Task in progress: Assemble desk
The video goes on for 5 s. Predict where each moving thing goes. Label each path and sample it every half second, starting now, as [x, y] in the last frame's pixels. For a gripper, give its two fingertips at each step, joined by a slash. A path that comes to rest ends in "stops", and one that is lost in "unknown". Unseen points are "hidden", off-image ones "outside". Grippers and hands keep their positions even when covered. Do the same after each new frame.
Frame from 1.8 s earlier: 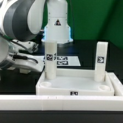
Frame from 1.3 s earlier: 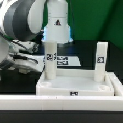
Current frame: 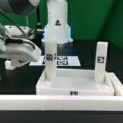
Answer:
white desk leg: [22, 59] [21, 58] [21, 57] [20, 59] [27, 60] [43, 59] [59, 57] [74, 55] [88, 54] [97, 55] [105, 57]
gripper: [14, 59]/[22, 60] [13, 56]/[22, 56] [11, 54]/[21, 55] [12, 49]/[22, 50] [29, 42]/[40, 43] [43, 44]/[56, 45] [66, 37]/[79, 37] [69, 37]/[81, 37] [83, 37]/[96, 36] [90, 38]/[103, 37] [100, 42]/[112, 41]

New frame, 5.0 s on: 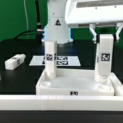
white desk leg: [105, 57] [105, 59] [108, 61] [110, 63] [110, 64] [107, 65] [109, 68] [109, 68] [107, 68] stops
gripper: [100, 42]/[112, 41] [99, 44]/[111, 44] [100, 45]/[112, 46] [107, 48]/[119, 48] [102, 49]/[114, 49] [103, 49]/[115, 49] [105, 53]/[116, 54] [101, 54]/[120, 54] [97, 53]/[122, 54] [96, 45]/[122, 46] [93, 48]/[119, 48]

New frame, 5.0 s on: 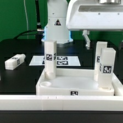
white desk leg: [107, 68] [107, 68] [106, 68] [106, 69] [107, 69] [106, 69] [106, 68] [108, 69] [109, 69] stops
white desk top with two legs: [75, 82] [75, 82] [75, 82] [75, 82] [75, 82] [75, 82] [76, 83] [77, 83] stops
gripper: [93, 48]/[119, 48] [87, 50]/[113, 50] [94, 51]/[120, 51] [101, 51]/[116, 52] [103, 51]/[115, 52] [103, 51]/[114, 52] [104, 51]/[113, 53] [107, 51]/[113, 53] [101, 51]/[117, 57] [99, 53]/[122, 57] [99, 53]/outside

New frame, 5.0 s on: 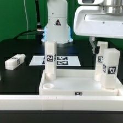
gripper: [99, 53]/outside [99, 53]/outside [106, 54]/[118, 54] [106, 53]/[118, 55] [108, 53]/[117, 56] [112, 54]/[117, 57] [113, 54]/[119, 57] [108, 54]/outside [104, 55]/outside [101, 56]/outside [101, 56]/outside

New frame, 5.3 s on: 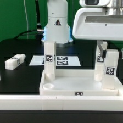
gripper: [106, 57]/[118, 57] [106, 57]/[118, 58] [105, 57]/[115, 58] [106, 56]/[113, 59] [107, 56]/[111, 59] [105, 56]/[112, 61] [102, 55]/[121, 60] [103, 57]/outside [102, 57]/outside [108, 58]/[119, 59] [107, 58]/[118, 59]

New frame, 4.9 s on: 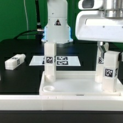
white desk leg: [111, 71] [110, 71] [109, 71] [109, 71] [109, 71] [109, 71] [109, 71] [108, 71] [105, 71] [102, 71] [101, 71]
white desk top with two legs: [78, 86] [77, 85] [76, 84] [76, 84] [77, 84] [77, 84] [77, 84] [76, 84] [74, 82] [72, 82] [72, 82]
gripper: [108, 58]/[119, 59] [109, 58]/[117, 60] [112, 58]/[115, 60] [111, 57]/[116, 61] [106, 57]/[122, 62] [102, 57]/outside [99, 58]/outside [102, 59]/[121, 60] [103, 59]/[115, 60] [95, 58]/[107, 60] [90, 47]/[113, 49]

